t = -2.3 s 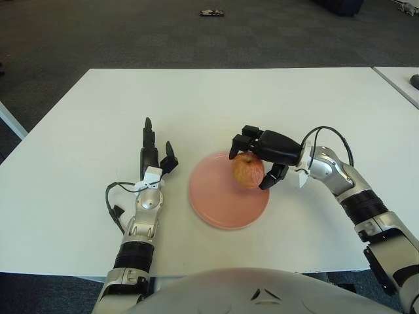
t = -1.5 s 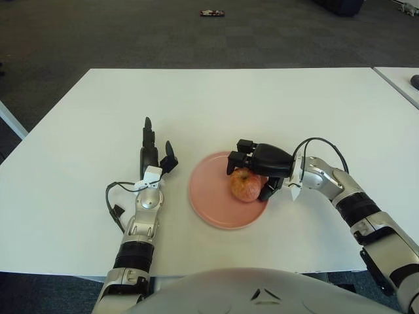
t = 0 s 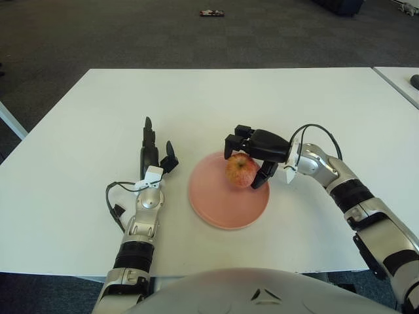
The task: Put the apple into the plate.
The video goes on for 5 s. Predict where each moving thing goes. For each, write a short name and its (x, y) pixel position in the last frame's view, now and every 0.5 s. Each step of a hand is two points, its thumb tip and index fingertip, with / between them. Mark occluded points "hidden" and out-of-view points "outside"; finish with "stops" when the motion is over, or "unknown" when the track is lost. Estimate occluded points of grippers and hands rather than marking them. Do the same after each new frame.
red apple: (242, 170) (233, 168) (227, 171) (231, 178) (239, 177) (245, 170) (244, 174) (234, 178) (232, 178) (238, 178) (244, 174)
right robot hand: (253, 187)/(226, 158) (256, 185)/(219, 153) (259, 185)/(214, 149) (260, 183)/(212, 144) (258, 162)/(220, 117) (259, 115)/(251, 67) (268, 91)/(273, 53) (271, 99)/(273, 68) (270, 111)/(271, 85) (270, 123)/(272, 101) (269, 130)/(272, 111)

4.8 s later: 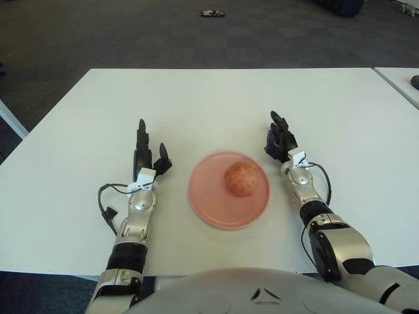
red apple: (241, 179) (248, 167) (242, 172) (236, 177) (232, 178) (229, 177) (238, 176) (247, 171) (241, 174) (234, 177) (227, 176)
right robot hand: (270, 130)/(272, 111) (269, 129)/(273, 111) (272, 130)/(274, 114) (275, 132)/(275, 116) (276, 133)/(275, 118) (277, 133)/(275, 120) (277, 135)/(275, 123) (277, 135)/(274, 124) (279, 136)/(275, 124) stops

